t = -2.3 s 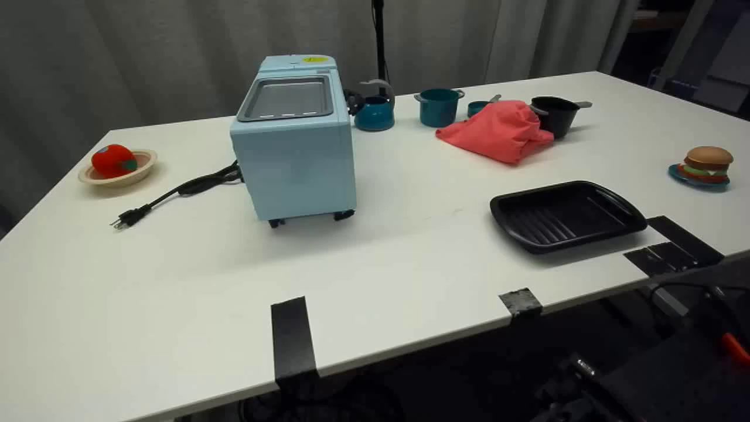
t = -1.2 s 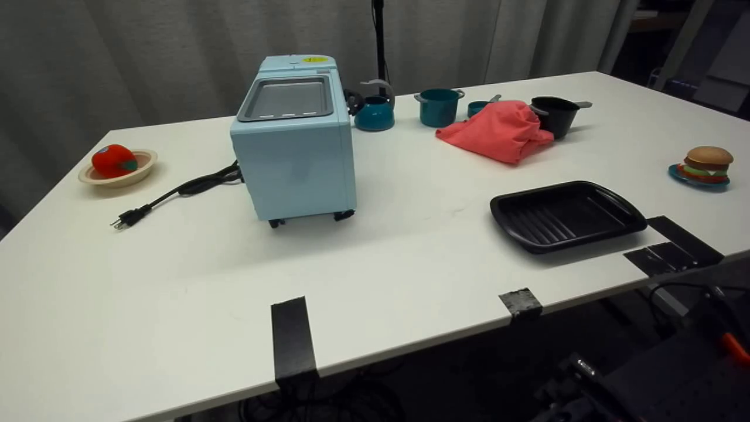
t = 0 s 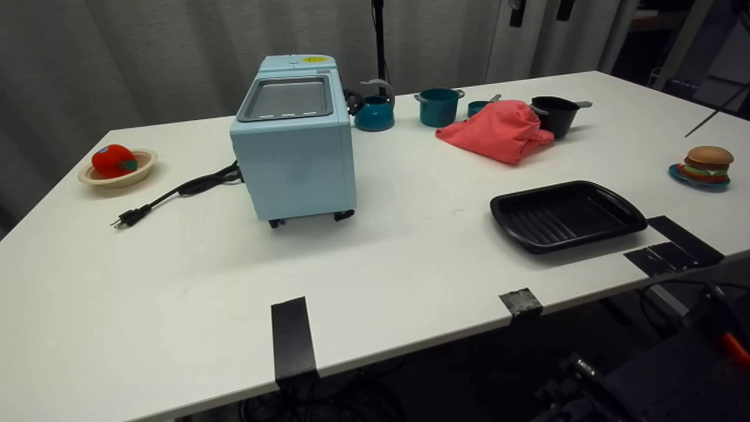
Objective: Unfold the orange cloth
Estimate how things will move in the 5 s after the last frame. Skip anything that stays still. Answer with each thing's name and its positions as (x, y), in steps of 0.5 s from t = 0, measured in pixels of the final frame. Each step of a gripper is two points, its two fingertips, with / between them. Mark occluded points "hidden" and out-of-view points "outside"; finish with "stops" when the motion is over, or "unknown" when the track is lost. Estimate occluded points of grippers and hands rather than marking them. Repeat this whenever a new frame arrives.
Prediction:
orange cloth: (497, 131) (497, 131) (497, 131) (497, 131) (497, 131) (497, 131) (497, 130) (493, 130) (485, 135) (477, 146) (476, 149)
gripper: (563, 19)/(519, 26) (554, 26)/(513, 33) (552, 33)/(512, 40) (562, 79)/(524, 86) (554, 108)/(517, 113) (534, 116)/(506, 119) (515, 110)/(509, 111) (485, 110)/(483, 110) (464, 135)/(462, 136) (469, 133)/(453, 137) (483, 103)/(453, 110)

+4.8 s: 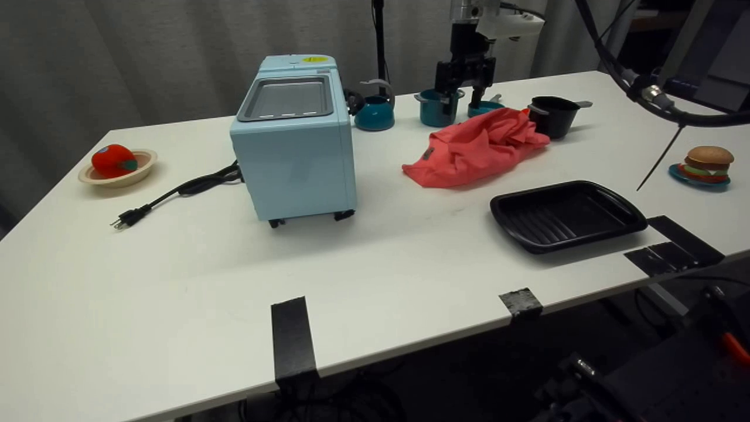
orange cloth: (476, 149) (476, 149) (476, 149) (476, 151) (475, 150) (470, 154) (462, 163) stops
gripper: (475, 109)/(449, 115) (499, 104)/(468, 112) (521, 109)/(489, 118) (517, 127)/(503, 131) (490, 119)/(489, 120) (456, 115)/(455, 115) (465, 137)/(464, 137) (484, 142)/(475, 142) (498, 129)/(471, 131) (482, 138)/(449, 143) (472, 159)/(454, 163)

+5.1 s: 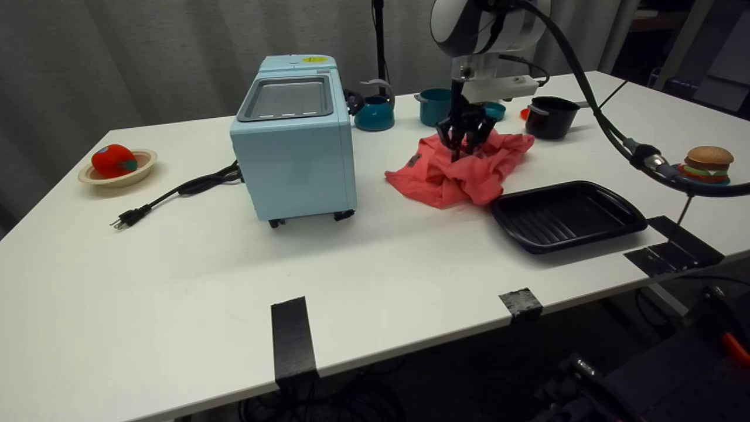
orange cloth: (461, 168) (461, 167) (473, 158) (491, 159) (509, 168) (527, 177) (533, 181) stops
gripper: (469, 162)/(455, 164) (459, 154)/(459, 154) (497, 109)/(497, 109) (624, 91)/(623, 91) (723, 86)/(691, 101) (684, 69)/(625, 95) (569, 88)/(526, 100) (528, 122)/(491, 131) (515, 148)/(480, 154) (507, 152)/(471, 155) (509, 151)/(473, 154)

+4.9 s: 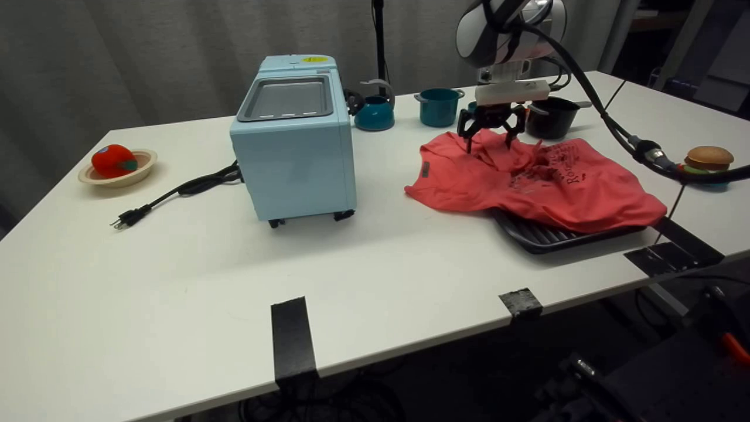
orange cloth: (533, 181) (533, 181) (533, 181) (531, 179) (519, 173) (499, 166) stops
gripper: (506, 150)/(471, 152) (514, 145)/(477, 149) (514, 147)/(477, 151) (507, 159)/(471, 163) (484, 150)/(451, 153) (463, 145)/(431, 148) (468, 144)/(435, 148) (473, 141)/(439, 145) (484, 142)/(451, 146) (474, 155)/(461, 156) (471, 154)/(465, 154)

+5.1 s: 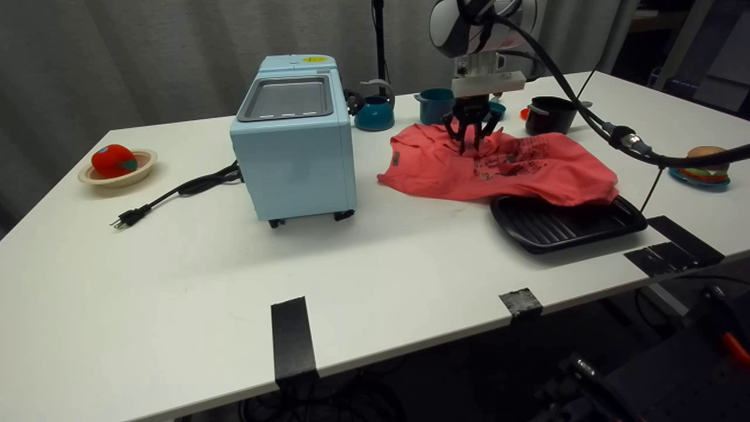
gripper: (476, 153)/(464, 155) (485, 150)/(464, 153) (476, 153)/(476, 153) (475, 131)/(474, 131) (499, 71)/(498, 71) (541, 59)/(529, 59) (527, 74)/(493, 75) (479, 107)/(442, 106) (476, 142)/(444, 145) (464, 156)/(443, 158) (457, 153)/(449, 154)

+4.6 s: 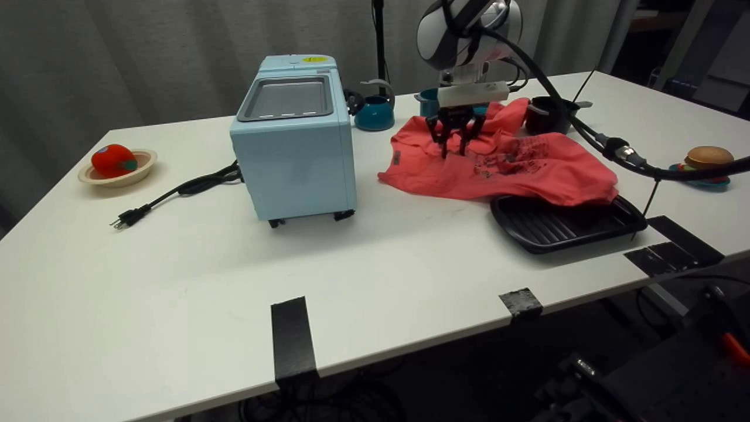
gripper: (462, 155)/(445, 157) (458, 152)/(448, 154) (454, 154)/(452, 154) (452, 155)/(450, 156) (452, 163)/(441, 166) (461, 162)/(448, 165) (455, 155)/(454, 155) (463, 151)/(447, 156) (466, 154)/(434, 163) (456, 166)/(442, 170) (450, 168)/(447, 169)

